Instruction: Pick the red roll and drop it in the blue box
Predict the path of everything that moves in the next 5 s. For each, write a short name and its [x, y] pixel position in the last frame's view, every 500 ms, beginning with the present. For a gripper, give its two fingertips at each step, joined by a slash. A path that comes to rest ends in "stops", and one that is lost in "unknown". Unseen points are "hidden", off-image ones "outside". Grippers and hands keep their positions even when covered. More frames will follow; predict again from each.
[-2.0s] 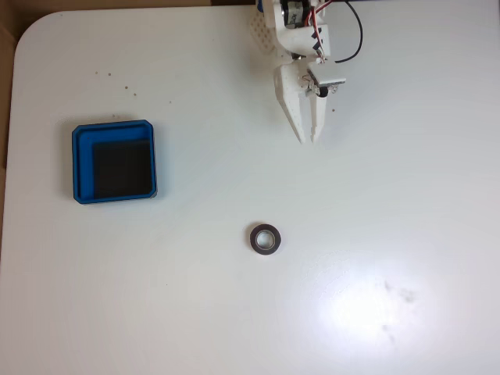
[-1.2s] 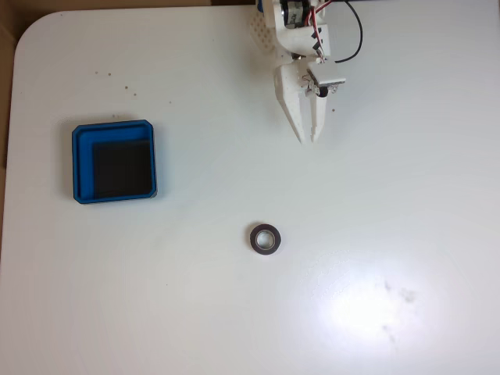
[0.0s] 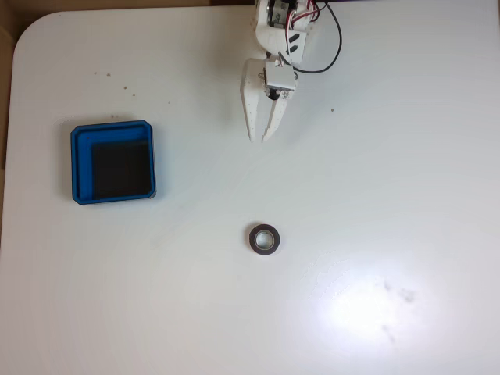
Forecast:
gripper: [256, 140]/[256, 140] [261, 149]/[261, 149] [258, 197]/[258, 197] [256, 232]/[256, 232] [257, 231]/[257, 231] [262, 231]/[273, 241] [266, 242]/[280, 255] [268, 248]/[284, 261] [268, 247]/[283, 260] stops

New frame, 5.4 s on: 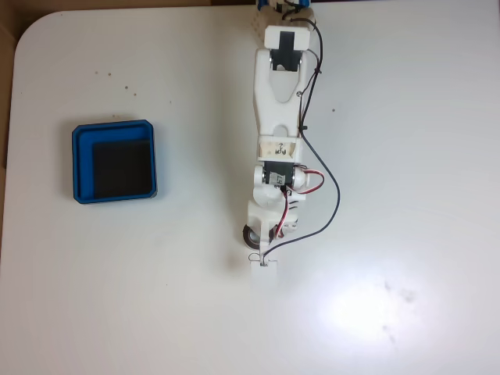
red tape roll: [258, 234] [224, 232] [189, 196] [158, 149] [119, 161] [111, 161] [102, 161] [118, 166] stops
gripper: [268, 244]/[269, 244] [254, 251]/[255, 251] [195, 214]/[195, 214] [159, 166]/[160, 166] [121, 173]/[121, 174] [107, 174]/[107, 174] [105, 172]/[104, 172] [101, 169]/[99, 180] [129, 146]/[129, 158] [166, 127]/[170, 136] [202, 131]/[210, 137]

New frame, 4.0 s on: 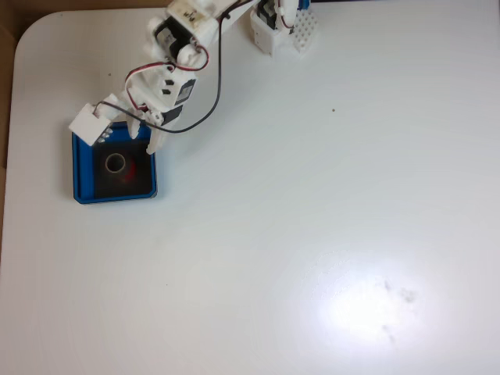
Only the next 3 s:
gripper: [129, 146]/[129, 158] [166, 127]/[170, 136] [202, 131]/[210, 137] [214, 129]/[225, 131] [277, 145]/[292, 143] [298, 144]/[305, 142] [298, 143]/[299, 143]

